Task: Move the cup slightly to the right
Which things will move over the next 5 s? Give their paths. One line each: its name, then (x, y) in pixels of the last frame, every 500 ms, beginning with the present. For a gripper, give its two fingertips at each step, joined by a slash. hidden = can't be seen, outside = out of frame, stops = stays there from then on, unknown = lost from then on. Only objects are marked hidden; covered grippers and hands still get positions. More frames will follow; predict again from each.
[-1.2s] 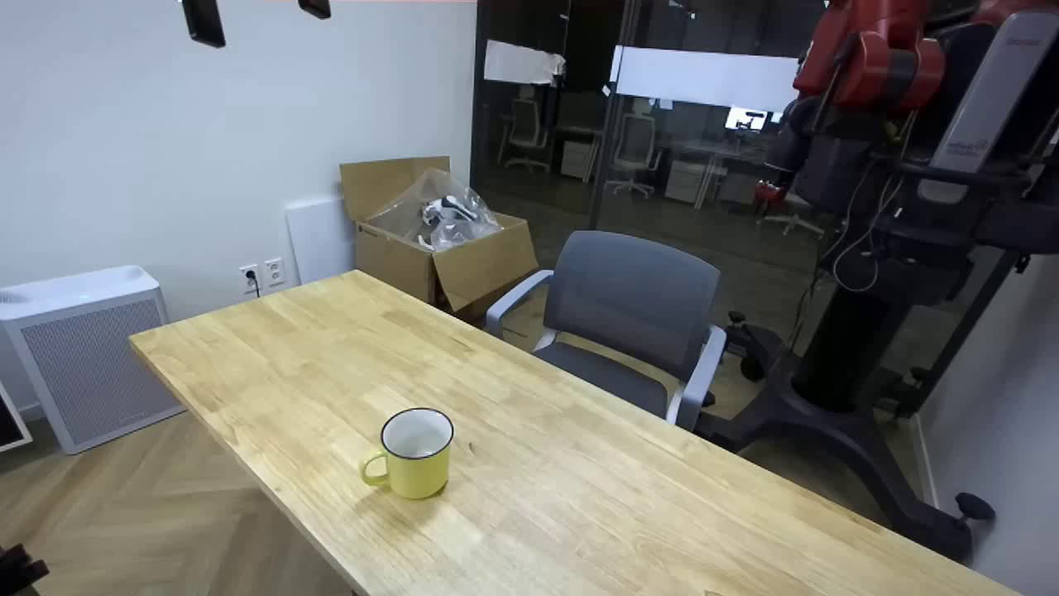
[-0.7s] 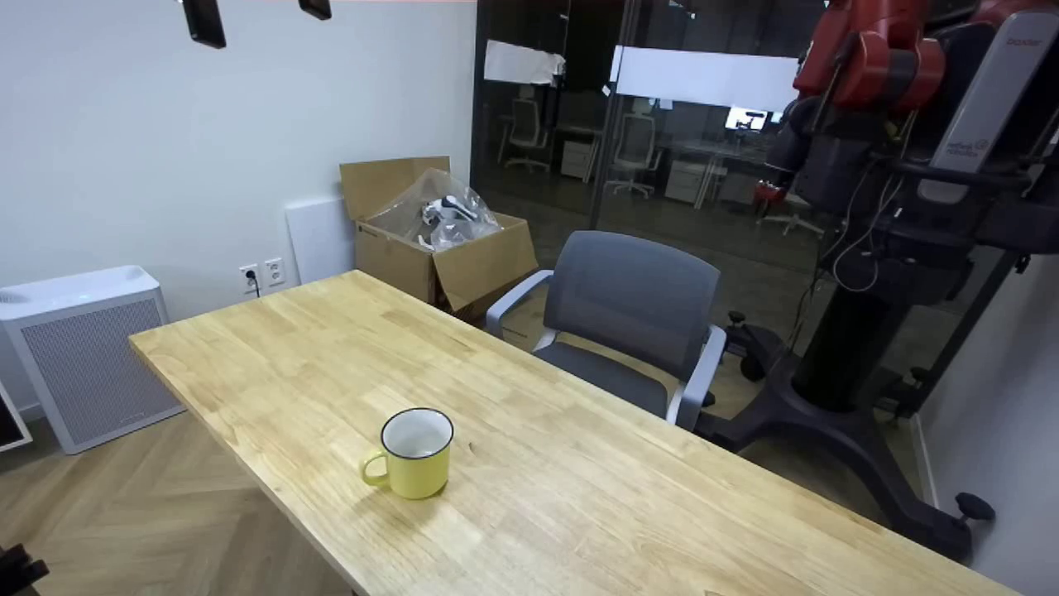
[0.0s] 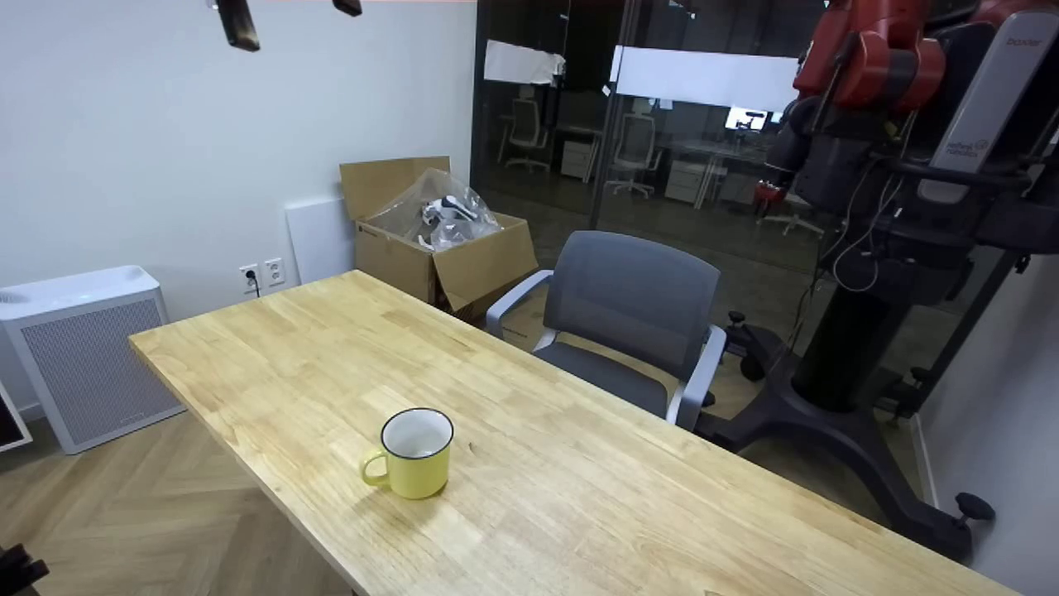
gripper: (347, 10)/(251, 43) (449, 86)/(367, 109) (443, 178)/(365, 171) (461, 198)/(386, 191) (493, 305)/(426, 288) (482, 343)/(417, 325) (494, 355)/(428, 345) (496, 406)/(431, 401) (491, 419)/(426, 413) (477, 434)/(411, 429) (486, 452)/(420, 451)

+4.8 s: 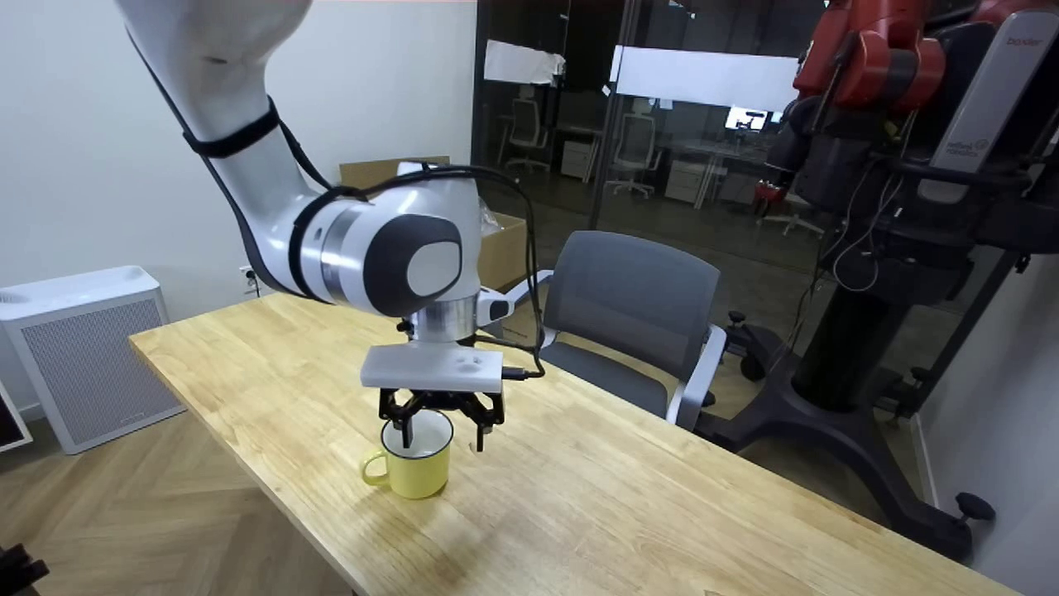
yellow mug: (412, 454) (407, 459) (410, 469) (428, 461) (433, 456) (438, 450) (482, 451) (524, 458) (536, 464) (549, 469) (554, 472)
gripper: (478, 445)/(413, 443) (494, 456)/(430, 458) (503, 449)/(442, 453) (488, 446)/(458, 449) (469, 444)/(462, 445) (470, 445)/(463, 446) (517, 448)/(510, 447) (572, 477)/(565, 473) (574, 507)/(569, 500) (582, 493)/(575, 476) (591, 484)/(575, 436)

